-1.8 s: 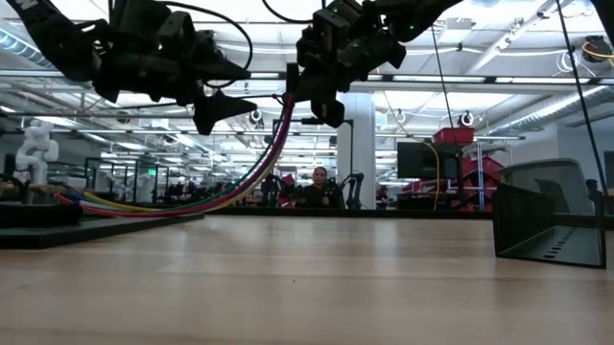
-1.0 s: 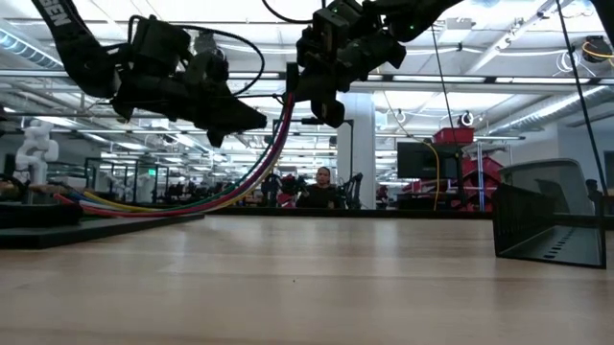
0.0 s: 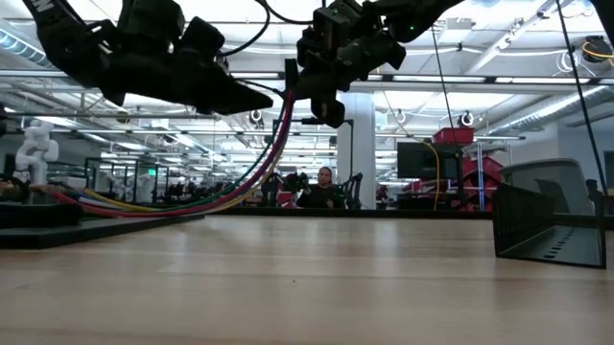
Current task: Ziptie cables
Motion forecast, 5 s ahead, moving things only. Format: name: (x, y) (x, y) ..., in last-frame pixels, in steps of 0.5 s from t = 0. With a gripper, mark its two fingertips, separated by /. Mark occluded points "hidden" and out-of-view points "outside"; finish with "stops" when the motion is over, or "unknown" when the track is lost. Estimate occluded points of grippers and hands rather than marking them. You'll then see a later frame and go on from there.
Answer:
multicolored cable bundle: (218, 193) (218, 193) (216, 197) (213, 202) (211, 207) (211, 207) (211, 207) (212, 207) (209, 207) stops
black zip tie: (211, 75) (225, 53) (231, 60) (235, 74) (239, 88) (241, 84) (245, 79) (258, 79) (263, 78) (258, 76) (261, 85)
robot's left gripper: (272, 103)/(270, 101) (274, 100)/(274, 100) (281, 97)/(282, 96) (278, 120)/(279, 120) (277, 123)/(277, 123) (275, 128)/(276, 128) (277, 121)/(278, 121) (276, 127)/(276, 127) (277, 110)/(277, 110) (273, 110)/(273, 110) (272, 120)/(272, 120)
robot's right gripper: (283, 95)/(283, 95) (284, 94)/(284, 94) (284, 100)/(284, 100) (271, 122)/(271, 122) (282, 144)/(282, 144) (284, 142)/(284, 142) (284, 141)/(284, 141) (287, 149)/(287, 149) (284, 151)/(284, 151) (281, 158)/(281, 158) (282, 163)/(282, 163)

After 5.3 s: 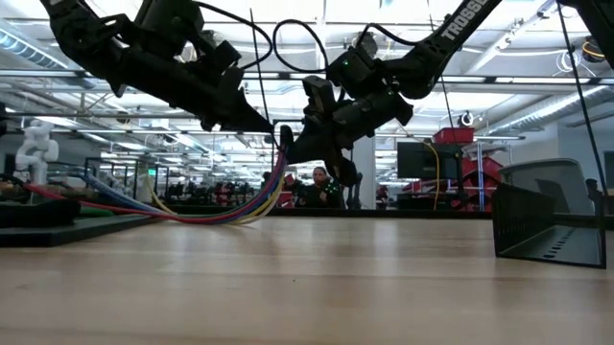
multicolored cable bundle: (206, 211) (208, 212) (215, 215) (224, 217) stops
black zip tie: (263, 94) (266, 103) (271, 155) (285, 170) (284, 177) (282, 189) (281, 197) (279, 203) stops
robot's left gripper: (274, 128)/(274, 128) (276, 138)/(276, 138) (278, 174)/(278, 174) (279, 177)/(279, 177) (282, 171)/(282, 171) (282, 187)/(282, 187) (275, 201)/(275, 201) stops
robot's right gripper: (281, 162)/(282, 164) (285, 166)/(291, 177) (320, 204)/(328, 210) (334, 213)/(342, 219) (326, 208)/(334, 214) (322, 205)/(330, 211) (333, 195)/(337, 199) (326, 193)/(331, 194) (326, 194)/(331, 194) (325, 209)/(331, 209) (322, 204)/(325, 204)

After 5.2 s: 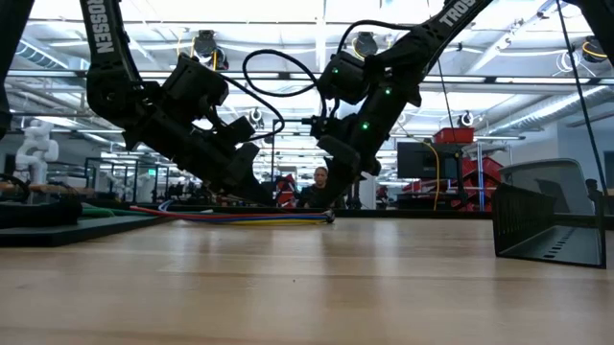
black zip tie: (279, 204) (279, 204) (279, 204) (279, 204) (279, 204) (276, 194) (269, 185) (263, 187) (260, 180) (260, 176) (263, 172)
robot's left gripper: (273, 203)/(273, 203) (273, 204)/(273, 204) (273, 203)/(273, 203) (273, 203)/(273, 203) (273, 203)/(273, 203) (269, 197)/(269, 197) (276, 144)/(276, 144) (250, 179)/(256, 165) (263, 190)/(276, 170) (271, 191)/(283, 171) (288, 172)/(288, 172)
robot's right gripper: (322, 204)/(325, 204) (323, 205)/(327, 205) (313, 205)/(317, 206) (320, 208)/(324, 209) (322, 210)/(325, 210) (321, 204)/(321, 204) (315, 197)/(315, 197) (310, 193)/(310, 193) (302, 186)/(302, 186) (299, 183)/(299, 183) (304, 185)/(304, 185)

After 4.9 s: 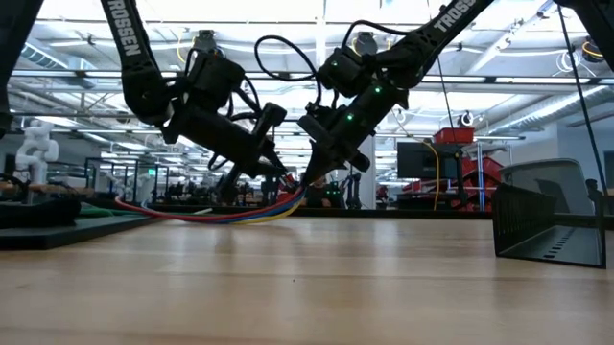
black zip tie: (261, 174) (270, 162) (271, 160) (272, 158) (269, 153) (265, 148) (265, 146) stops
robot's left gripper: (288, 172)/(288, 171) (275, 159)/(275, 159) (270, 163)/(270, 163) (275, 154)/(275, 154) (264, 135)/(264, 135) (262, 118)/(262, 118) (255, 117)/(255, 117) (265, 113)/(265, 113) (265, 117)/(265, 117) (265, 118)/(265, 118) (271, 102)/(271, 102)
robot's right gripper: (302, 183)/(302, 183) (315, 196)/(315, 196) (305, 188)/(308, 190) (318, 199)/(325, 202) (320, 195)/(324, 197) (329, 187)/(332, 190) (308, 181)/(310, 183) (296, 184)/(299, 188) (298, 191)/(301, 195) (299, 187)/(301, 193) (292, 178)/(294, 185)

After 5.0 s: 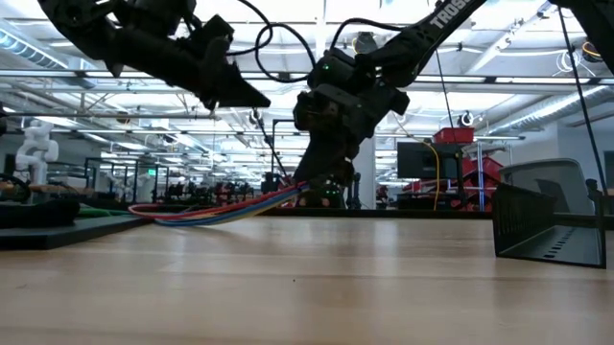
multicolored cable bundle: (217, 215) (215, 216) (213, 217) (213, 220) (213, 220) (213, 220) (213, 220) (212, 220) (209, 218) (205, 217) (203, 216)
black zip tie: (269, 144) (261, 149) (254, 153) (253, 161) (252, 164) (251, 167) (251, 167) (251, 163) (253, 157) stops
robot's left gripper: (271, 102)/(271, 102) (272, 100)/(272, 100) (270, 103)/(270, 103) (266, 113)/(266, 113) (258, 128)/(259, 128) (262, 119)/(262, 119) (263, 117)/(263, 117) (249, 136)/(249, 136) (211, 66)/(212, 65) (202, 137)/(202, 137) (249, 160)/(249, 159)
robot's right gripper: (292, 178)/(294, 185) (280, 201)/(283, 207) (275, 195)/(278, 202) (276, 195)/(279, 201) (276, 196)/(279, 202) (264, 187)/(268, 193) (255, 184)/(258, 190) (259, 188)/(259, 188) (270, 191)/(270, 191) (250, 162)/(250, 162) (251, 151)/(251, 151)

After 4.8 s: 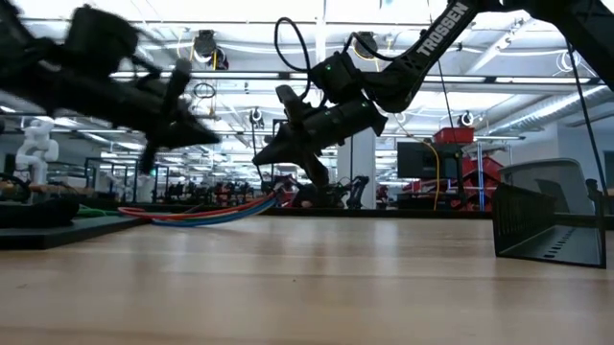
black zip tie: (256, 156) (256, 153) (258, 157) (261, 162) (263, 167) (264, 167) (265, 166) (266, 164) stops
robot's left gripper: (226, 144)/(226, 144) (259, 169)/(259, 169) (260, 165)/(260, 164) (275, 189)/(275, 189) (275, 204)/(275, 204) (279, 211)/(279, 211) (282, 194)/(282, 194) (268, 209)/(278, 209) (275, 209)/(290, 206) (286, 200)/(300, 196) (289, 205)/(289, 205)
robot's right gripper: (252, 159)/(252, 159) (250, 147)/(250, 147) (264, 175)/(264, 175) (266, 177)/(266, 177) (265, 174)/(265, 174) (260, 166)/(260, 166) (264, 170)/(264, 170) stops

